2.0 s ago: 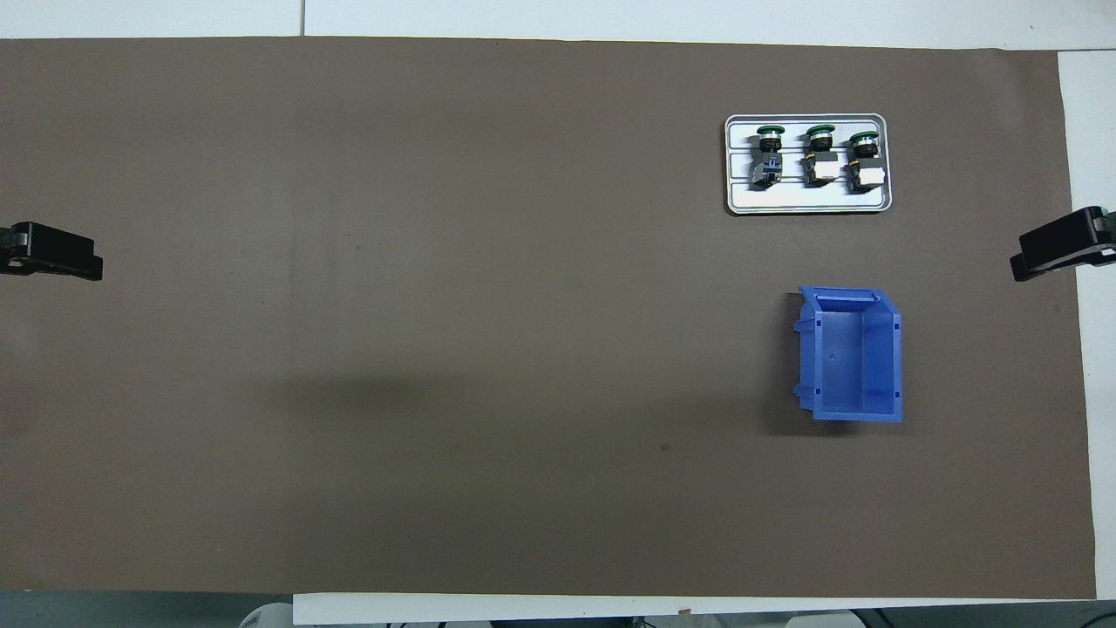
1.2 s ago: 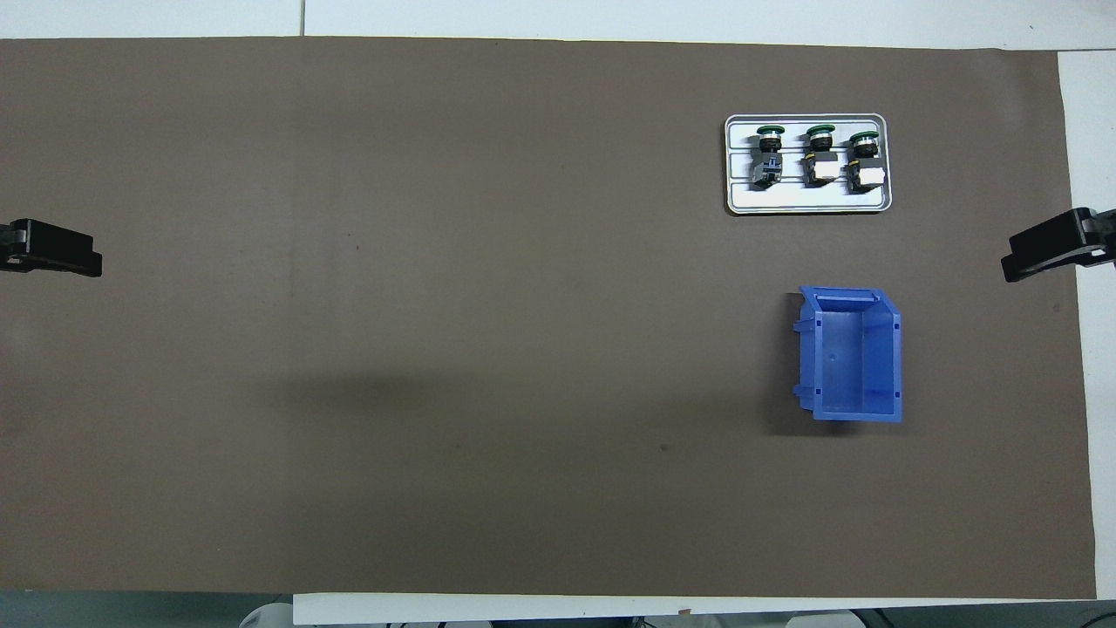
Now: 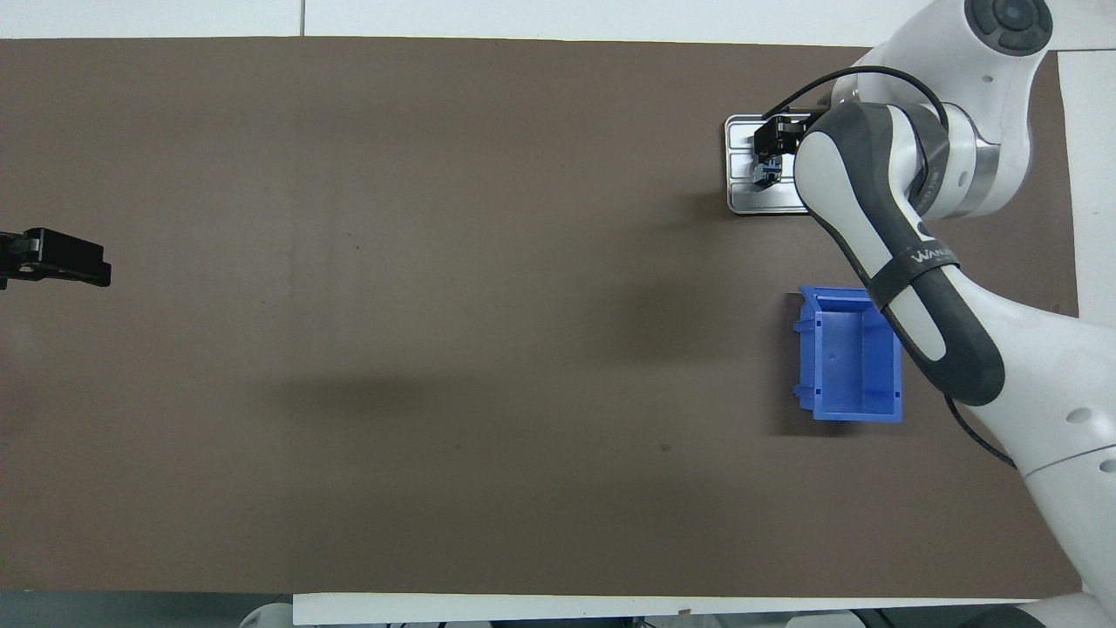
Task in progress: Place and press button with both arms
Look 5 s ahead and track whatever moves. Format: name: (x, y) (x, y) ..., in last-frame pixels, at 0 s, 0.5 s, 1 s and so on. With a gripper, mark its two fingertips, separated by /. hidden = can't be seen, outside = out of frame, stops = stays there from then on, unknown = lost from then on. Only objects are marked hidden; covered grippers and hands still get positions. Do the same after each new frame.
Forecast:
robot's left gripper: (96, 274)/outside (85, 290)/outside stops
robot's right gripper: (820, 158)/(763, 156) (807, 154)/(753, 152) (798, 155)/(745, 153) (784, 167)/(749, 166) (772, 172)/(751, 171) (658, 229)/(635, 219) (572, 303)/(557, 284) (534, 334)/(532, 312) (522, 340)/(521, 318) (508, 349)/(508, 321) (544, 334)/(536, 273)

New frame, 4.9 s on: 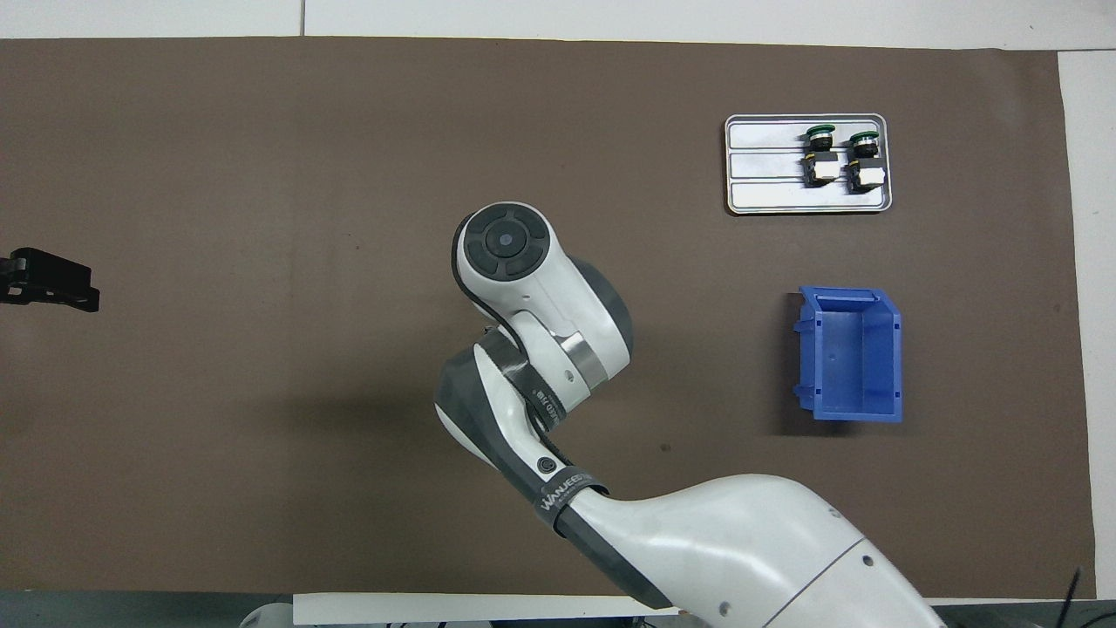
green push button: hidden (514, 340) (514, 340) (514, 340) (514, 340) (514, 340) hidden hidden hidden hidden (480, 283)
robot's left gripper: (84, 300)/outside (113, 287)/(17, 317) (267, 274)/(195, 326) (399, 262)/(357, 324) (490, 280)/(470, 345) (515, 293)/(504, 354) (525, 301)/(517, 360) (527, 313)/(522, 364) (526, 326)/(524, 346) (509, 298)/(509, 320) (484, 270)/(486, 293)
robot's right gripper: (517, 349)/(515, 291) (697, 293)/(659, 230) (840, 268)/(767, 228) (999, 240)/(912, 221) (1037, 272)/(949, 256) (1087, 273)/(1000, 263) (1095, 272)/(1005, 266) (1095, 272)/(1003, 268) (1101, 272)/(1009, 268) outside/(1042, 271) (1111, 283)/(1020, 279)

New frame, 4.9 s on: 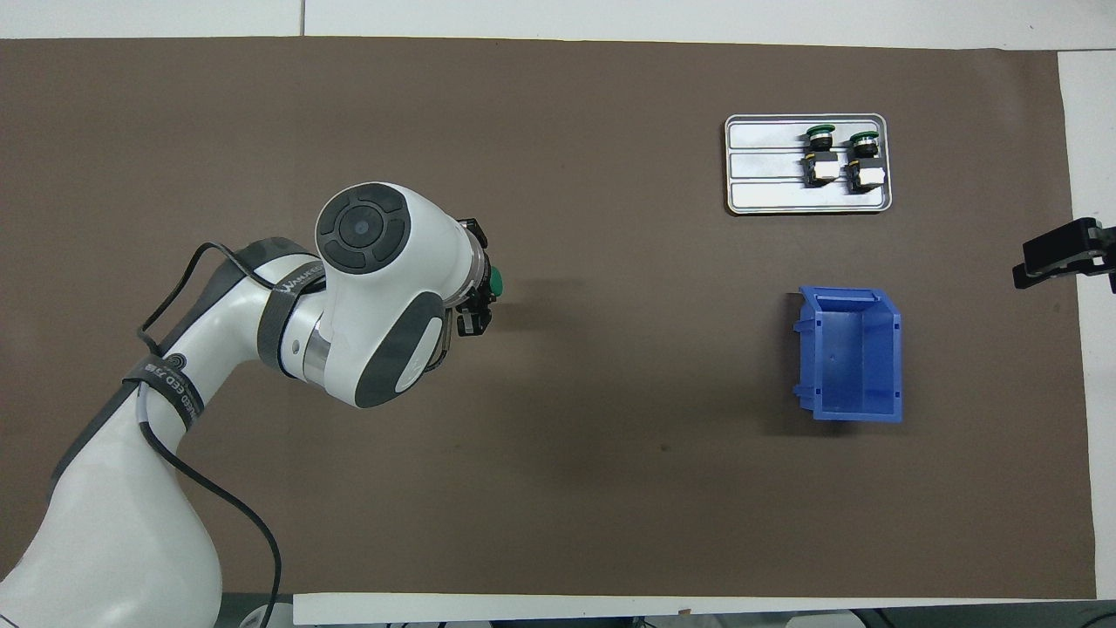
green push button: (481, 284) (470, 270) (453, 275) (442, 288) (442, 302) (440, 307) (440, 308) (441, 309) (437, 310) stops
robot's left gripper: (484, 273)/(486, 296) (475, 257)/(479, 278) (462, 264)/(465, 286) (449, 269)/(453, 292) (451, 286)/(453, 309) (445, 290)/(449, 313) (449, 291)/(453, 313) (451, 293)/(454, 315) (439, 287)/(445, 318) (426, 270)/(439, 332) (416, 258)/(430, 323)
robot's right gripper: (1114, 283)/(1024, 278) (1106, 283)/(1017, 285) (1107, 244)/(1023, 283) (1083, 230)/(1009, 282) (1074, 241)/(989, 276) (1040, 269)/(955, 277) (1038, 276)/(952, 274) (1043, 277)/(957, 273) (1039, 276)/(952, 274) (1040, 277)/(953, 274) (1040, 286)/(953, 283)

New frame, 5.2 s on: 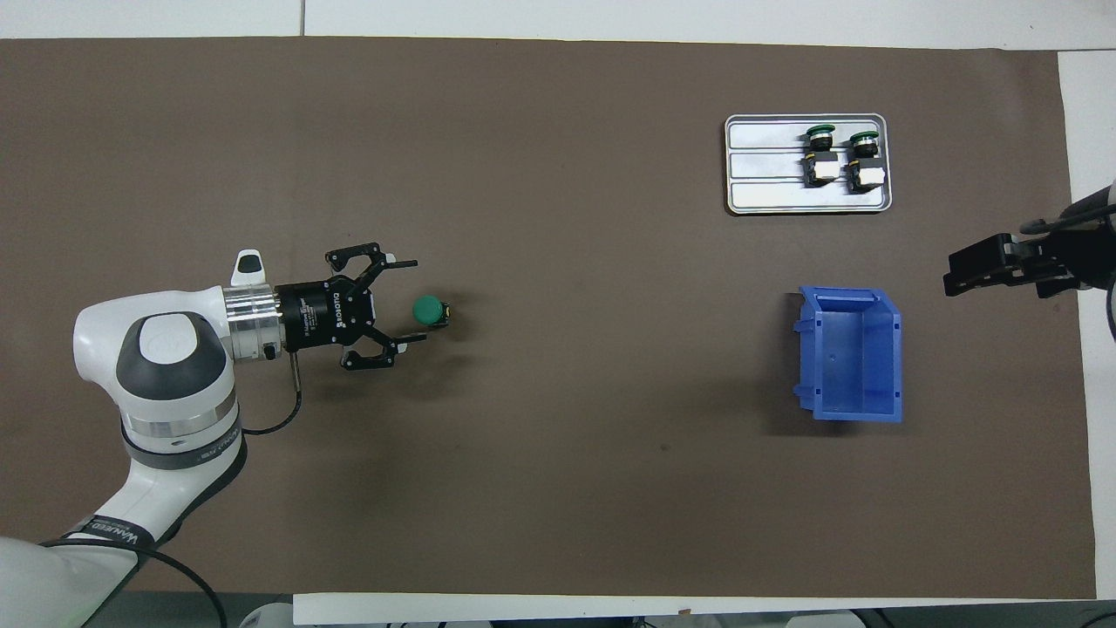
robot's left gripper: (410, 263)/(418, 329) (391, 253)/(386, 323) (364, 237)/(340, 304) (371, 246)/(324, 300) (395, 279)/(362, 297) (406, 303)/(405, 304) (418, 296)/(418, 296) (423, 307)/(422, 307) (423, 307)/(422, 307) (425, 303)/(418, 306) (403, 270)/(367, 284)
robot's right gripper: (1038, 288)/(951, 286) (1036, 289)/(949, 287) (1036, 289)/(949, 287) (1037, 289)/(950, 287) (1037, 289)/(950, 287) (1037, 289)/(950, 287) (1037, 289)/(950, 287) (1037, 289)/(950, 287) (1037, 289)/(950, 287) (1037, 289)/(950, 287) (1014, 284)/(928, 286)

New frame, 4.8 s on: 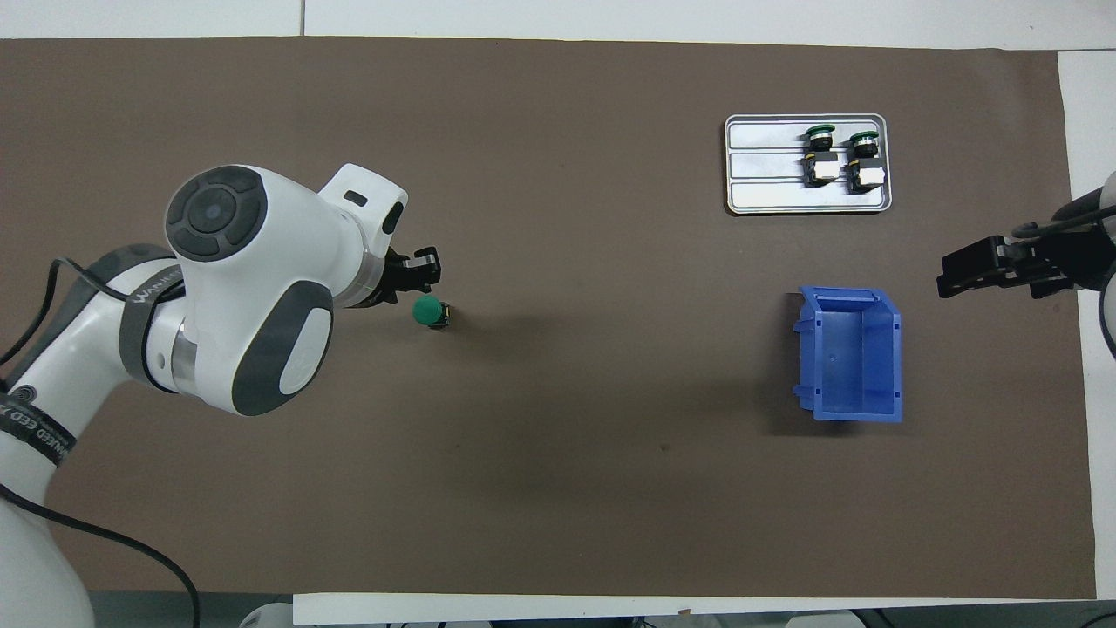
robot's left gripper: (422, 284)/(394, 293) (347, 246)/(281, 274) (201, 243)/(125, 261) (124, 254)/(35, 274) (106, 262)/(12, 282) (95, 266)/outside (89, 272)/outside (83, 267)/outside (64, 261)/outside stops
robot's right gripper: (1032, 288)/(945, 288) (922, 277)/(837, 279) (614, 290)/(532, 283) (453, 317)/(384, 307) (450, 300)/(385, 294) (457, 314)/(399, 310) (447, 312)/(419, 310) (513, 268)/(482, 267) (751, 257)/(718, 260) (858, 286)/(828, 289) (864, 316)/(834, 320)

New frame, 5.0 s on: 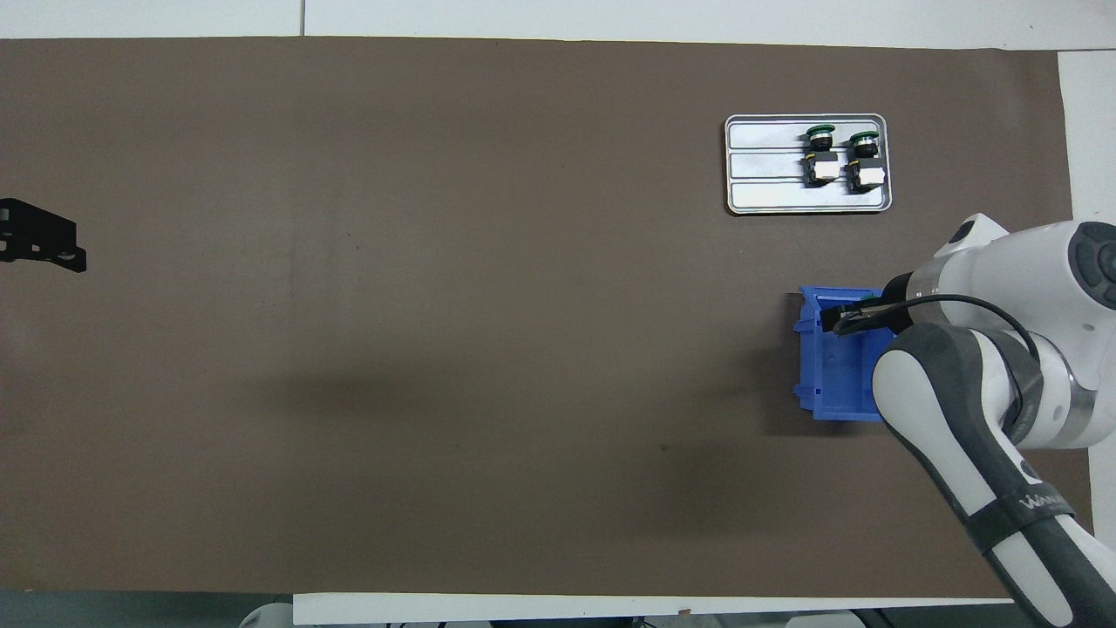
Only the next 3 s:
robot's right gripper: (863, 317)/(834, 320) (858, 327)/(829, 330) (871, 325)/(822, 332) (921, 306)/(855, 316) (1037, 284)/(955, 295) outside/(1060, 240) outside/(1033, 245)

